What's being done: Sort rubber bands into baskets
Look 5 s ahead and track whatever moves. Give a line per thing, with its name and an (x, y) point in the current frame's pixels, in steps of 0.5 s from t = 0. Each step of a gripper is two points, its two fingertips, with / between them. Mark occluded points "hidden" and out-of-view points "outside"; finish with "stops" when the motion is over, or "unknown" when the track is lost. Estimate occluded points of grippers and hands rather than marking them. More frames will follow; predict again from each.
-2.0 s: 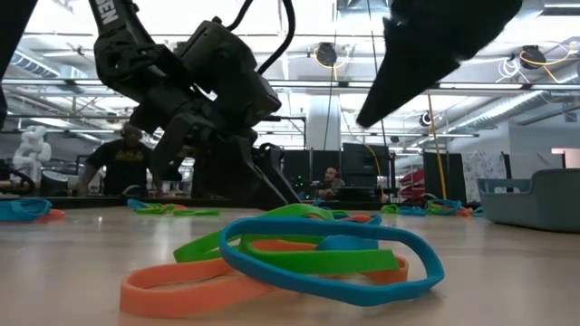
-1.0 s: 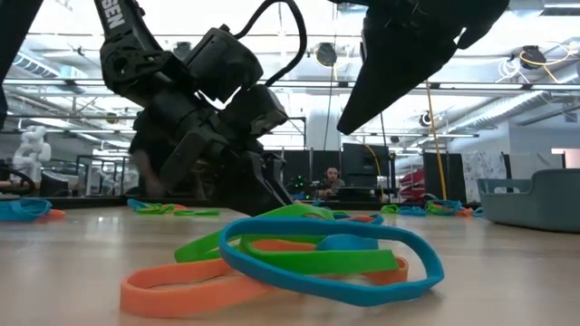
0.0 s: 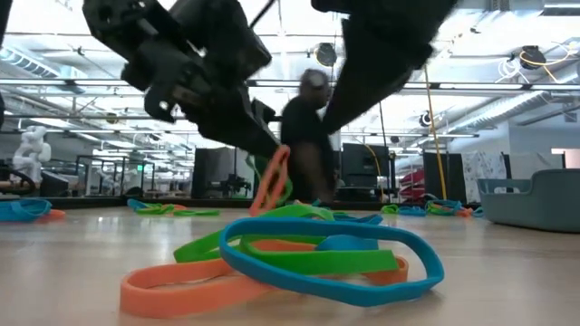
orange rubber band: (271, 181) (285, 181) (273, 182) (269, 183) (276, 184) (275, 184) (279, 184) (295, 189) (382, 153) (460, 109) hidden
green rubber band: (269, 179) (264, 177) (267, 176) (263, 178) (268, 174) (267, 176) (264, 179) (253, 201) (243, 224) stops
robot's left gripper: (279, 153)/(279, 153) (276, 156)/(276, 156) (281, 153)/(281, 153) (278, 160)/(278, 160) (283, 154)/(283, 154) (280, 157)/(280, 157) (279, 157)/(279, 157) (279, 158)/(275, 160) (284, 154)/(273, 159) (267, 96)/(258, 94) (234, 60)/(223, 52)
robot's right gripper: (322, 128)/(325, 130) (284, 109)/(291, 114) (288, 148)/(298, 151) (288, 170)/(297, 172) (277, 164)/(287, 168) (285, 169)/(294, 171) (290, 170)/(291, 170) (302, 178)/(302, 178) (355, 144)/(355, 144) outside outside

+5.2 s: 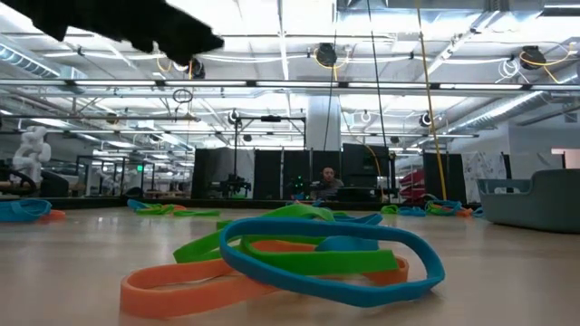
robot's left gripper: (219, 38)/(205, 26) (203, 6)/outside (211, 24)/(194, 10) (211, 25)/(194, 11) (209, 30)/(192, 16) (204, 40)/(185, 27) (201, 47)/(182, 35) (201, 48)/(181, 36) (201, 48)/(182, 36) (207, 32)/(189, 20) (204, 42)/(185, 30)
robot's right gripper: outside outside outside outside outside outside outside/(266, 35) outside/(106, 112) (160, 155)/(172, 195) (170, 166)/(173, 197) (132, 151)/(158, 182)

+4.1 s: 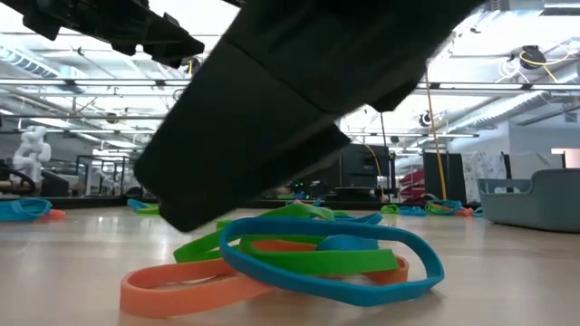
orange rubber band: (208, 285) (208, 285) (208, 285) (204, 281) (181, 260) (158, 240) (95, 252) (59, 296) stops
blue rubber band: (332, 261) (332, 261) (332, 261) (326, 255) (297, 228) (268, 200) (270, 143) (319, 156) (343, 315) (353, 319) (353, 319)
green rubber band: (317, 254) (317, 254) (317, 254) (316, 254) (308, 251) (300, 247) (298, 263) (307, 274) stops
green rubber band: (254, 234) (254, 234) (254, 234) (253, 234) (252, 235) (251, 236) (237, 244) (232, 252) stops
robot's left gripper: (201, 48)/(182, 37) (208, 31)/(190, 19) (200, 51)/(181, 40) (195, 59)/(174, 47) (195, 59)/(174, 47) (195, 59)/(174, 47) (190, 69)/(168, 59) stops
robot's right gripper: (167, 164)/(176, 200) (163, 160)/(169, 193) (127, 142)/(158, 179) (107, 193)/(151, 212) (144, 309)/(182, 298) (161, 272)/(162, 272) (91, 89)/(91, 89) (224, 146)/(227, 148) (172, 102)/(213, 141) outside/(31, 113) outside

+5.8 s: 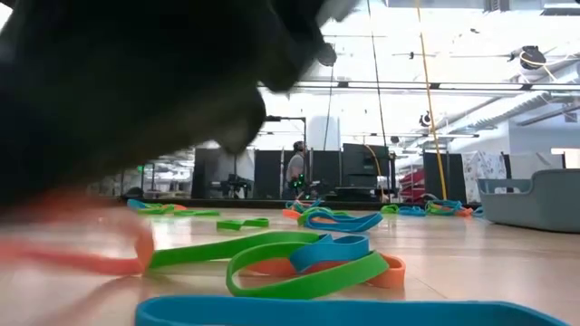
robot's left gripper: (188, 73)/(166, 62) (169, 29)/(139, 8) (142, 61)/(107, 40) (144, 56)/(109, 36) (143, 56)/(108, 36) (143, 56)/(108, 36) (143, 56)/(108, 35) (160, 40)/(129, 23) (197, 65)/(181, 54) (191, 70)/(171, 61) (193, 88)/(174, 81)
robot's right gripper: outside outside outside outside outside outside outside outside (445, 102)/(447, 102) (453, 167)/(455, 167) (458, 192)/(460, 192)

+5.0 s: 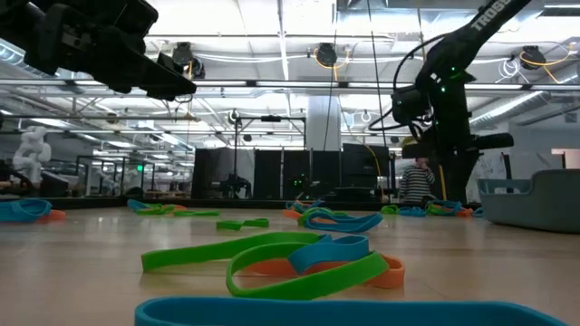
orange rubber band: (459, 212) (459, 212) (459, 212) (459, 212) (457, 211) (441, 195) (432, 189) (435, 197) (438, 206) (439, 208) (438, 198)
blue rubber band: (444, 206) (444, 206) (444, 206) (444, 207) (444, 207) (434, 207) (428, 208) (429, 208) (429, 208) (430, 208) (429, 200)
robot's left gripper: (193, 88)/(174, 81) (196, 99)/(176, 92) (196, 99)/(176, 92) (197, 96)/(178, 90) (197, 96)/(178, 90) (197, 96)/(178, 90) (195, 101)/(175, 94) (195, 99)/(176, 93) (194, 101)/(175, 95) (193, 104)/(174, 97) (205, 116)/(197, 115)
robot's right gripper: (458, 192)/(460, 192) (451, 192)/(458, 192) (451, 210)/(463, 210) (456, 215)/(465, 215) (461, 214)/(461, 214) (440, 183)/(440, 183) (439, 182)/(445, 182) (432, 187)/(448, 186) (438, 208)/(451, 206) (445, 210)/(449, 210) (447, 193)/(447, 193)

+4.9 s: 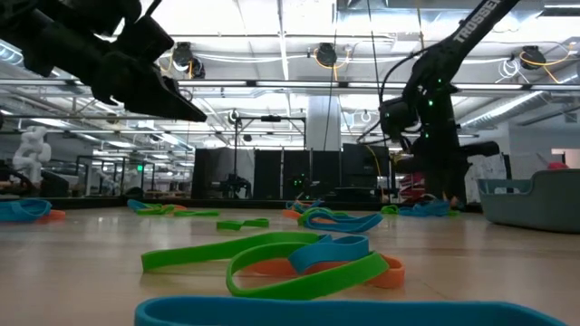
orange rubber band: (440, 204) (428, 174) (426, 174) (420, 185) (410, 203) (401, 208) (393, 194) (384, 179) (492, 132) hidden hidden
blue rubber band: (431, 206) (421, 177) (419, 200) (427, 211) (442, 214) (451, 216) stops
robot's left gripper: (204, 117)/(198, 117) (204, 115)/(197, 114) (208, 107)/(200, 105) (208, 106)/(199, 104) (208, 106)/(199, 104) (208, 105)/(199, 102) (208, 104)/(199, 102) (208, 104)/(199, 103) (208, 104)/(199, 102) (208, 104)/(199, 102) (210, 100)/(201, 97)
robot's right gripper: (452, 201)/(452, 200) (436, 164)/(436, 164) (438, 158)/(438, 158) (432, 175)/(441, 174) (389, 176)/(402, 178) (391, 217)/(405, 215) (394, 204)/(394, 204) (383, 171)/(383, 171) (445, 115)/(445, 115) outside outside

